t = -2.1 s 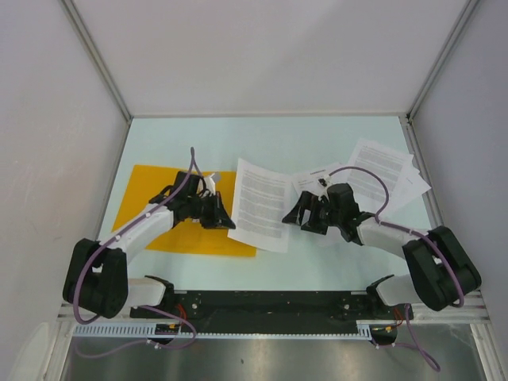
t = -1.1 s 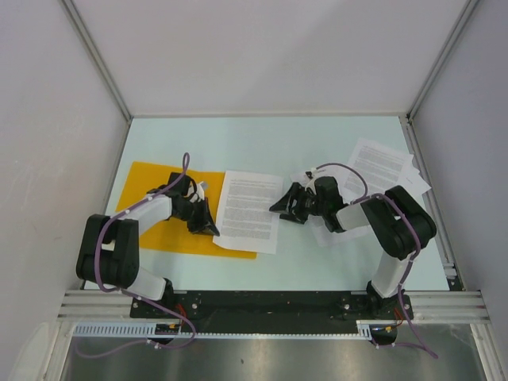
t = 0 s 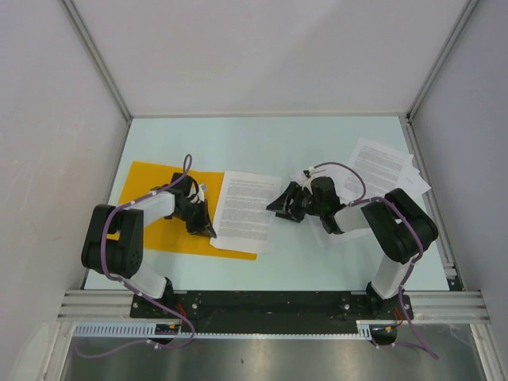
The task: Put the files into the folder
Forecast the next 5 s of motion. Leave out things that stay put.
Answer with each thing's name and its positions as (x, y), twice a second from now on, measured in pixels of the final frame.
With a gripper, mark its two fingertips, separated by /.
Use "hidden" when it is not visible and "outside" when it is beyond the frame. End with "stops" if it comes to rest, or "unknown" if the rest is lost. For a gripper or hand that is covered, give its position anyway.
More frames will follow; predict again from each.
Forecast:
densely printed sheet: (246, 213) (246, 213) (244, 211) (236, 208) (233, 211) (231, 212) stops
robot's left gripper: (215, 236)/(215, 236) (215, 236)/(215, 236) (212, 233)/(212, 233) (204, 231)/(204, 231) (203, 237)/(203, 237) (198, 236)/(198, 236) (196, 239)/(196, 239) (196, 239)/(196, 239) (196, 238)/(196, 238) (190, 239)/(200, 233) (181, 231)/(197, 222)
robot's right gripper: (267, 207)/(275, 213) (268, 213)/(274, 217) (268, 213)/(277, 218) (272, 211)/(280, 216) (273, 211)/(281, 216) (272, 210)/(280, 216) (272, 211)/(279, 216) (272, 212)/(279, 217) (273, 212)/(280, 217) (273, 212)/(280, 218) (280, 209)/(295, 217)

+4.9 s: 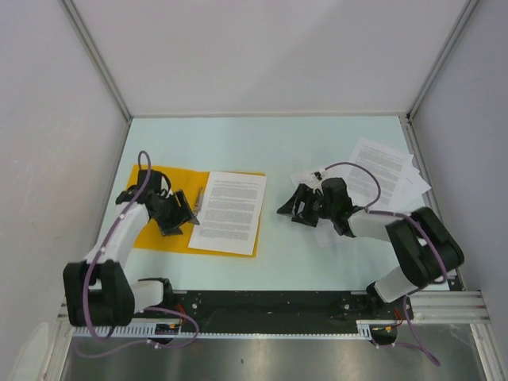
densely printed sheet: (375, 175) (375, 175) (375, 175) (375, 175) (375, 175) (373, 176) (363, 182) (313, 191) (269, 196) (255, 203) (245, 207)
robot's left gripper: (182, 232)/(197, 223) (239, 196)/(257, 196) (312, 179)/(326, 178) (332, 194)/(342, 192) (335, 195)/(343, 191) (338, 191)/(340, 190) (329, 191)/(329, 191) (273, 195)/(273, 195) (236, 202)/(236, 202) (217, 217)/(217, 217) (207, 230)/(207, 230)
robot's right gripper: (279, 211)/(292, 218) (347, 187)/(366, 201) (365, 190)/(380, 206) (364, 189)/(374, 200) (372, 186)/(380, 197) (370, 185)/(378, 196) (367, 184)/(377, 195) (333, 190)/(345, 197) (295, 213)/(314, 221) (278, 216)/(296, 224) (273, 209)/(288, 216)

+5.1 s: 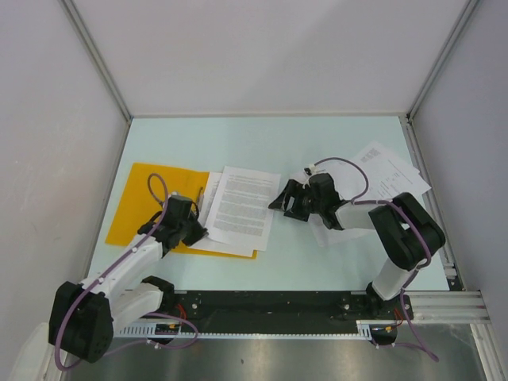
densely printed sheet: (242, 208) (239, 210) (236, 211) (232, 213) (230, 213) stops
robot's left gripper: (206, 232)/(206, 232) (203, 236)/(203, 236) (199, 238)/(199, 238) (196, 241)/(196, 241) (193, 243)/(193, 243) (192, 242)/(192, 242) (191, 243)/(191, 243) (181, 249)/(197, 234) (204, 210)/(221, 200) (285, 205)/(304, 199) (291, 197)/(302, 189)
robot's right gripper: (270, 207)/(284, 213) (266, 209)/(273, 212) (265, 212)/(267, 213) (263, 213)/(264, 214) (261, 213)/(263, 213) (261, 213)/(263, 214) (261, 214)/(262, 214) (263, 216)/(265, 217) (337, 182)/(356, 192) (339, 203)/(363, 213) (336, 205)/(359, 217)

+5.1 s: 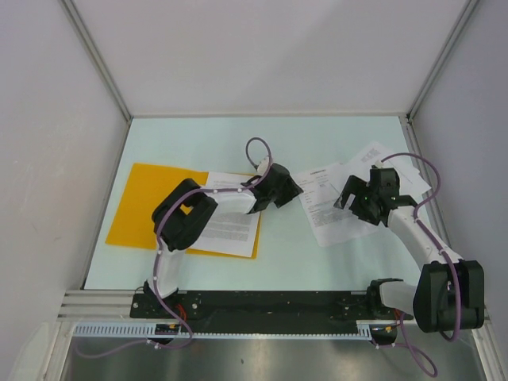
printed letter with heading: (333, 203) (333, 203) (338, 201) (313, 209) (273, 225) (252, 229) (244, 222) (241, 220) (238, 218) stops
robot's left gripper: (292, 197)/(302, 190) (301, 198)/(307, 192) (307, 191)/(307, 191) (296, 188)/(296, 188) (251, 202)/(251, 202) (231, 199)/(231, 199) (227, 198)/(227, 198) (221, 195)/(221, 195) stops
robot's right gripper: (336, 205)/(359, 216) (340, 203)/(362, 215) (339, 204)/(361, 216) (340, 203)/(362, 214) (332, 204)/(354, 214) (329, 205)/(351, 215) (328, 206)/(351, 215) (312, 205)/(334, 212) (276, 207)/(294, 214) (263, 203)/(273, 209) (269, 209)/(269, 209)

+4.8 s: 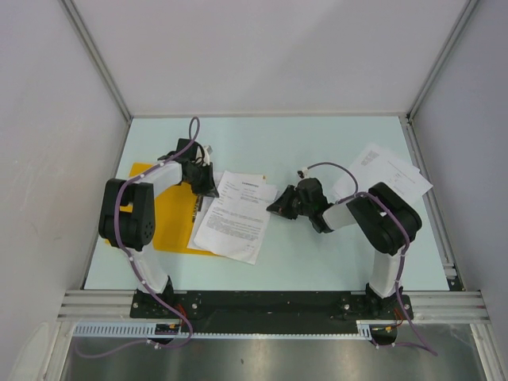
printed letter with heading: (237, 217) (233, 213) (229, 211) (227, 210) stops
robot's left gripper: (218, 195)/(218, 195) (215, 194)/(215, 194) (210, 196)/(210, 196) (204, 195)/(212, 193) (203, 191)/(215, 188) (198, 185)/(213, 182) (195, 182)/(211, 179) (195, 180)/(211, 177) (196, 180)/(211, 177) (212, 172)/(228, 170) (296, 190)/(311, 192)
robot's right gripper: (268, 208)/(268, 209) (264, 198)/(264, 198) (257, 196)/(257, 196) (255, 195)/(255, 195) (256, 194)/(256, 194) (255, 192)/(255, 192) (253, 193)/(253, 193) (251, 190)/(251, 190) (247, 190)/(248, 190) (282, 168)/(304, 172) (398, 177)/(417, 196)

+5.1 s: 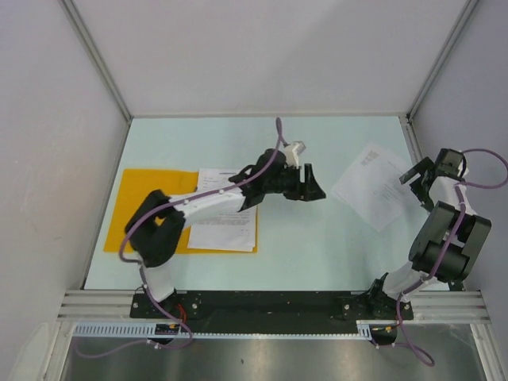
sparsely printed sheet: (379, 187) (379, 187) (379, 187) (379, 187) (378, 186) (376, 184) (363, 175) (310, 175) (237, 187) (230, 198) (239, 210)
sheet with printed paragraphs: (376, 184) (376, 184) (376, 184) (376, 184) (376, 184) (375, 183) (368, 181) (362, 179) (361, 179) stops
robot's left gripper: (311, 193)/(325, 195) (357, 188)/(366, 186) (358, 190)/(365, 183) (354, 195)/(361, 188) (354, 195)/(361, 188) (353, 195)/(360, 188) (342, 191)/(354, 186) (267, 152)/(280, 155) (160, 179)/(184, 177) (160, 181)/(186, 178) (173, 184)/(198, 181)
robot's right gripper: (403, 184)/(422, 203) (410, 184)/(425, 204) (412, 177)/(425, 198) (412, 172)/(423, 189) (414, 174)/(421, 186) (409, 170)/(411, 173) (385, 162)/(385, 162) (321, 133)/(321, 133) (225, 172)/(225, 172) (250, 167)/(250, 167) (255, 180)/(255, 180)

